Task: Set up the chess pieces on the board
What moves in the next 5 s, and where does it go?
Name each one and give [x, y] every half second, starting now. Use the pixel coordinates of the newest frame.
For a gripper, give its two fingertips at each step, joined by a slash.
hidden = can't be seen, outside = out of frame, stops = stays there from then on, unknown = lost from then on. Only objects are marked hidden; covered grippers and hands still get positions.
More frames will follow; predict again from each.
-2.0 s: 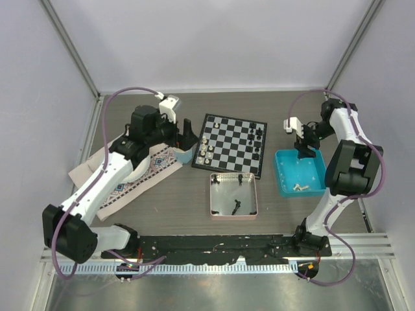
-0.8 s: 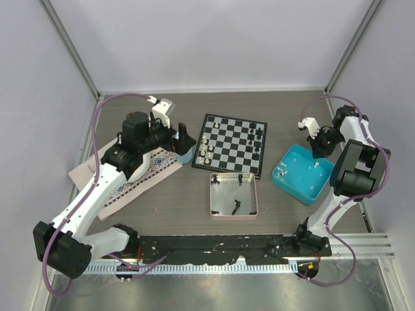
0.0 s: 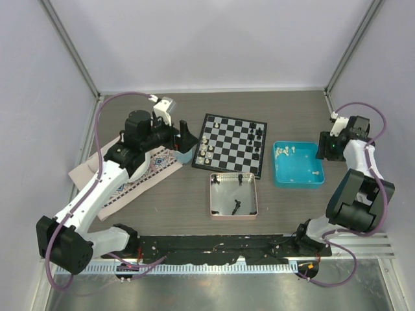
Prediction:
white chess rook: [286, 152] hidden hidden hidden hidden hidden [292, 166] [293, 165] [294, 157] [296, 148] [292, 141]
robot's left gripper: [180, 132]/[198, 139] [186, 129]/[203, 136] [188, 131]/[204, 137] [189, 132]/[205, 138] [189, 132]/[206, 138] [190, 131]/[206, 137] [191, 132]/[206, 138] [192, 133]/[207, 138] [192, 133]/[207, 138] [200, 135]/[214, 140] [249, 136]/[260, 154]
robot's right gripper: [316, 157]/[328, 158] [282, 155]/[289, 150] [282, 151]/[287, 149] [283, 154]/[288, 152] [281, 152]/[286, 150] [282, 153]/[285, 152] [287, 166]/[291, 164] [286, 165]/[293, 163] [286, 165]/[292, 163] [286, 164]/[290, 162] [292, 137]/[295, 139]

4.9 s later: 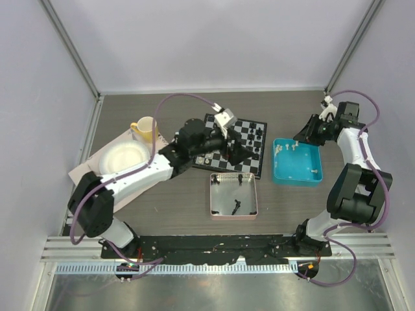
white chess rook: [297, 143] [285, 138] [281, 136] [279, 135] [280, 136] hidden hidden hidden hidden hidden hidden
robot's left gripper: [242, 136]/[254, 153] [271, 141]/[280, 164] [277, 134]/[284, 148] [279, 133]/[284, 142] [279, 135]/[283, 141] [280, 138]/[281, 138] [265, 125]/[265, 126] [212, 89]/[213, 89] [212, 106]/[213, 106] [210, 114]/[210, 113] [210, 117]/[210, 117]
robot's right gripper: [294, 139]/[297, 140] [282, 136]/[283, 139] [281, 132]/[281, 136] [280, 133]/[280, 137] [280, 133]/[280, 137] [280, 132]/[280, 139] [279, 131]/[282, 145] [284, 135]/[296, 137] [283, 143]/[295, 143] stops

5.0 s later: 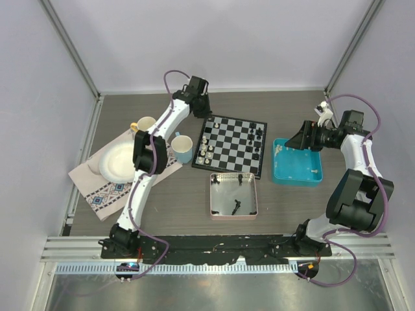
robot's left gripper: [210, 117]/[210, 117] [210, 116]/[211, 116] [210, 117]/[212, 117] [208, 118]/[213, 117] [209, 117]/[213, 116] [209, 117]/[212, 116] [208, 117]/[213, 115] [206, 116]/[217, 112] [196, 94]/[216, 91] [176, 94]/[195, 94] [172, 122]/[190, 127]
robot's right gripper: [286, 144]/[297, 145] [286, 145]/[296, 145] [286, 144]/[297, 145] [286, 144]/[297, 145] [286, 144]/[297, 145] [286, 145]/[297, 145] [286, 145]/[297, 146] [286, 146]/[296, 147] [289, 145]/[302, 141] [288, 167]/[292, 155] [284, 169]/[283, 157]

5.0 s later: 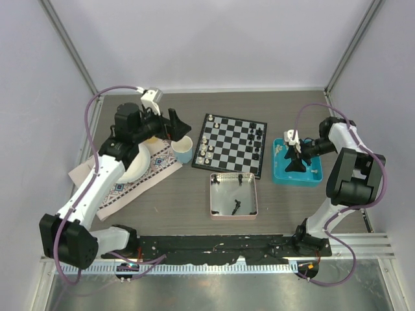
white chess bishop: [279, 148] hidden hidden hidden hidden [284, 163] [285, 162] stops
robot's left gripper: [172, 122]/[190, 126] [174, 121]/[191, 126] [174, 122]/[191, 127] [175, 122]/[192, 127] [175, 122]/[192, 127] [177, 124]/[193, 129] [180, 124]/[196, 130] [208, 130]/[223, 140] [260, 151]/[275, 157] [284, 154]/[293, 157] [284, 154]/[291, 156]
robot's right gripper: [285, 170]/[284, 158] [279, 166]/[277, 155] [276, 166]/[275, 158] [275, 164]/[275, 162] [274, 164]/[274, 162] [283, 162]/[283, 161] [285, 160]/[286, 158] [285, 151]/[292, 145] [299, 132]/[308, 133] [305, 134]/[313, 136] [303, 133]/[310, 135]

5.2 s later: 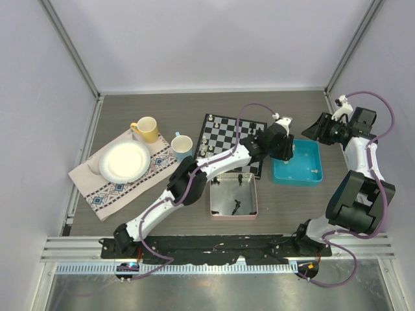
robot's left gripper: [284, 153]/[292, 155] [286, 153]/[293, 155] [286, 153]/[294, 156] [287, 151]/[297, 155] [285, 142]/[300, 148] [284, 145]/[297, 152] [285, 147]/[296, 154] [279, 154]/[287, 159] [279, 155]/[287, 160] [279, 156]/[285, 160] [281, 158]/[284, 160]
robot's right gripper: [303, 133]/[310, 135] [302, 134]/[309, 136] [302, 135]/[309, 137] [307, 139]/[315, 141] [321, 144]/[330, 147] [316, 151]/[325, 153] [309, 156]/[315, 158] [307, 158]/[313, 159] stops

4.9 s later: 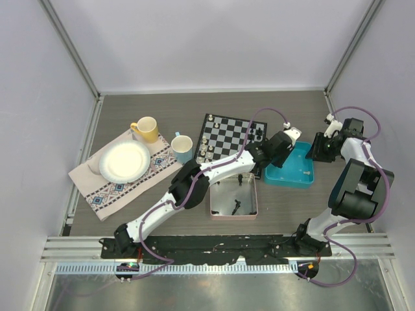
robot's left gripper: [280, 157]/[284, 160] [282, 159]/[283, 159] [290, 145]/[290, 146] [249, 118]/[250, 118] [209, 114]/[209, 114] [206, 120]/[207, 120] [207, 120]/[208, 120] [207, 124]/[207, 124] [208, 124]/[208, 124] stops
robot's right gripper: [306, 157]/[312, 159] [306, 157]/[312, 159] [304, 154]/[316, 157] [305, 154]/[321, 156] stops

